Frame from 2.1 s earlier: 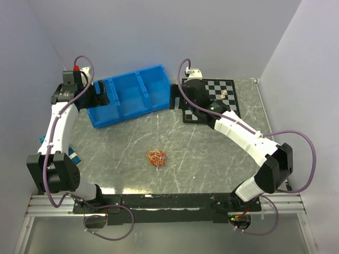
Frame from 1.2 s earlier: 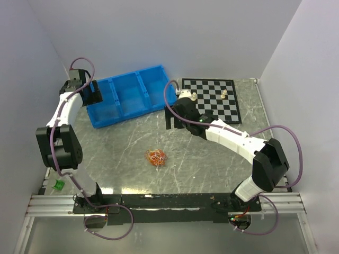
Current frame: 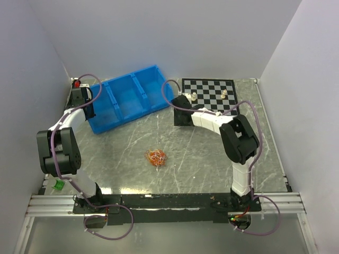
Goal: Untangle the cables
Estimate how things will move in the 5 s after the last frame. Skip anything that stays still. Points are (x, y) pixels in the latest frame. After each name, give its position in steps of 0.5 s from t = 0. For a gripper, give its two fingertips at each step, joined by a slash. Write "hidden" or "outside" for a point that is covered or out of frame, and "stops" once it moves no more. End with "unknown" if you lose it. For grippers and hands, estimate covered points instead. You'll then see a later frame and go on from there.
blue three-compartment bin: (130, 99) (131, 100) (134, 110) (143, 123) (144, 128) stops
chessboard: (210, 101) (210, 101) (218, 100) stops
white chess piece: (194, 96) (194, 96) hidden (201, 97) stops
red cable: (156, 157) (156, 157) (156, 157) (156, 157) (157, 159) (156, 160) (153, 160) (153, 161) (153, 162) (155, 168) (160, 177)
yellow cable: (156, 157) (156, 157) (156, 157) (156, 157) (157, 159) (156, 160) (153, 160) (153, 161) (153, 162) (155, 168) (160, 177)
white cable: (156, 157) (156, 157) (156, 157) (156, 157) (156, 158) (156, 160) (153, 160) (153, 161) (153, 162) (155, 168) (160, 177)
thin dark orange cable: (157, 158) (157, 158) (157, 158) (157, 158) (157, 159) (157, 160) (153, 161) (153, 161) (153, 163) (156, 169) (161, 178)
robot's left gripper: (86, 115)/(89, 115) (86, 116)/(89, 116) (88, 122)/(91, 122) (96, 129)/(99, 130) (96, 136)/(102, 138) (93, 135)/(104, 139) (93, 133)/(104, 137) (95, 126)/(106, 131) (93, 126)/(105, 131) (95, 126)/(111, 131) (121, 131)/(133, 141)
robot's right gripper: (178, 123)/(185, 123) (183, 120)/(183, 120) (191, 117)/(191, 117) (194, 131)/(197, 132) (194, 134)/(200, 135) (158, 167)/(168, 161) (155, 164)/(155, 164) (159, 178)/(164, 174) (148, 162)/(160, 155) (157, 169)/(157, 169) (159, 179)/(168, 173)

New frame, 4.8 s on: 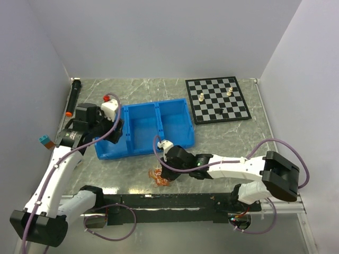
red cable: (159, 177) (162, 178) (162, 178) (162, 178) (164, 178) (165, 178) (165, 178) (165, 177) stops
yellow cable: (159, 177) (162, 178) (162, 178) (162, 178) (164, 178) (165, 177) (165, 177) (165, 177) stops
white cable: (159, 177) (162, 178) (162, 178) (162, 178) (164, 178) (165, 177) (165, 177) (165, 177) stops
thin dark orange cable: (160, 178) (162, 178) (162, 178) (163, 179) (165, 179) (166, 178) (166, 178) (166, 178) (166, 178) (166, 178) (170, 178)
robot's left gripper: (108, 126)/(122, 134) (136, 141)/(144, 154) (144, 162)/(146, 178) (149, 160)/(147, 177) (151, 155)/(147, 172) (154, 169)/(149, 178) (150, 172)/(149, 173) (151, 170)/(151, 170) (151, 170)/(151, 170) (151, 171)/(151, 171) (150, 166)/(150, 166)
robot's right gripper: (162, 175)/(162, 175) (166, 176)/(175, 170) (171, 175)/(178, 171) (168, 177)/(174, 173) (169, 170)/(174, 167) (173, 167)/(177, 165) (173, 167)/(177, 164) (167, 169)/(172, 165) (167, 172)/(168, 171) (168, 176)/(169, 175) (173, 171)/(173, 171)

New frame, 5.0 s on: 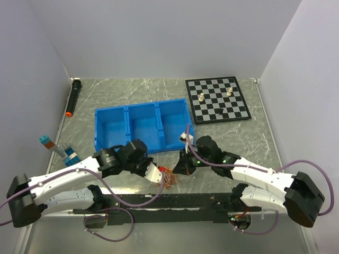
red cable: (167, 176) (166, 172) (132, 128) (102, 107) (92, 106) (97, 101) (102, 96) (102, 95) (130, 132) (146, 152) (151, 157)
yellow cable: (167, 177) (171, 175) (181, 164) (187, 161) (185, 162) (183, 163) stops
white cable: (167, 178) (171, 177) (179, 167) (183, 166) (181, 169) (178, 171) stops
thin dark orange cable: (169, 178) (172, 177) (183, 169) (188, 167) (187, 169) (185, 171) stops
robot's left gripper: (150, 166)/(150, 166) (135, 151)/(135, 151) (87, 82)/(87, 82) outside outside outside (17, 1)/(17, 1) (25, 10)/(25, 10) (109, 83)/(110, 83) (139, 144)/(142, 156) (163, 152)/(166, 167)
robot's right gripper: (173, 171)/(173, 171) (189, 168)/(189, 168) (197, 163)/(197, 163) (200, 168)/(200, 168) (201, 171)/(201, 171) (182, 159)/(192, 157) (166, 167)/(177, 160) (160, 161)/(161, 159) (163, 156)/(165, 154) (177, 161)/(186, 158) (186, 157)/(196, 155)

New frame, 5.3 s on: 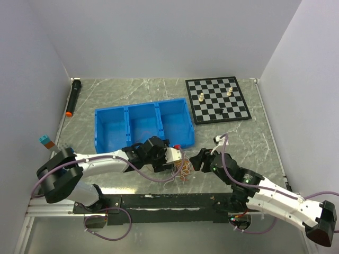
robot's left gripper: (164, 150)/(166, 165) (169, 156)/(170, 162) (172, 152)/(172, 152) (168, 159)/(168, 168) (170, 157)/(169, 169) (166, 159)/(166, 171) (171, 154)/(171, 166) (175, 153)/(174, 163) (178, 160)/(176, 169) (174, 167)/(173, 169) (169, 161)/(169, 161)
robot's right gripper: (190, 158)/(200, 157) (192, 158)/(201, 158) (189, 164)/(201, 163) (191, 172)/(198, 171) (188, 178)/(195, 176) (185, 172)/(189, 171) (190, 174)/(190, 174) (198, 182)/(198, 182) (200, 180)/(200, 180) (199, 177)/(199, 177) (198, 171)/(198, 171)

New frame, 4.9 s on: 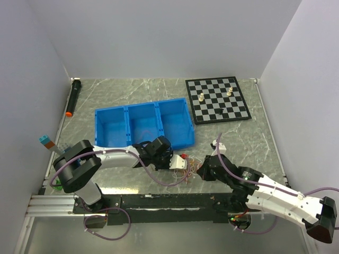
red cable: (152, 156) (154, 155) (154, 156) (154, 157) (154, 157) (156, 155) (148, 139) (118, 129) (116, 117) (112, 128) (112, 138)
robot's left gripper: (170, 165)/(170, 165) (175, 143)/(175, 143) (168, 155)/(168, 166) (174, 151)/(173, 163) (174, 159)/(173, 166) (177, 157)/(177, 157) (162, 102)/(162, 102) (94, 54)/(94, 54) (105, 75)/(105, 75) (100, 78)/(100, 78) (110, 103)/(118, 110)

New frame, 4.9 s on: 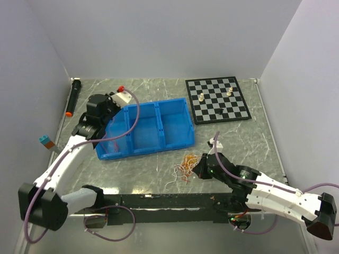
yellow cable: (189, 161) (193, 166) (196, 170) (198, 171) (197, 171) (197, 171) (195, 171) (189, 162) (174, 146) (123, 116) (71, 91)
white cable: (182, 171) (181, 175) (182, 178) (184, 178) (184, 178) (184, 178) (183, 178) (183, 174) (181, 172) (175, 171) (175, 171)
thin dark orange cable: (188, 170) (191, 174) (193, 176) (194, 177) (194, 177) (194, 177) (194, 177) (191, 172) (188, 167) (182, 166) (183, 165)
robot's left gripper: (110, 100)/(113, 103) (117, 87)/(132, 102) (175, 140)/(172, 159) (202, 144)/(198, 160) (200, 160)/(196, 168) (202, 165)/(200, 170) (202, 167)/(202, 167) (181, 138)/(181, 138) (145, 120)/(145, 120) (62, 44)/(62, 44) outside
robot's right gripper: (194, 169)/(194, 169) (195, 162)/(195, 162) (205, 182)/(205, 182) (207, 181)/(207, 181) (209, 181)/(209, 181) (209, 180)/(209, 180) (208, 179)/(208, 179) (205, 175)/(205, 175) (204, 170)/(204, 170) (203, 179)/(203, 179) (205, 182)/(205, 182)

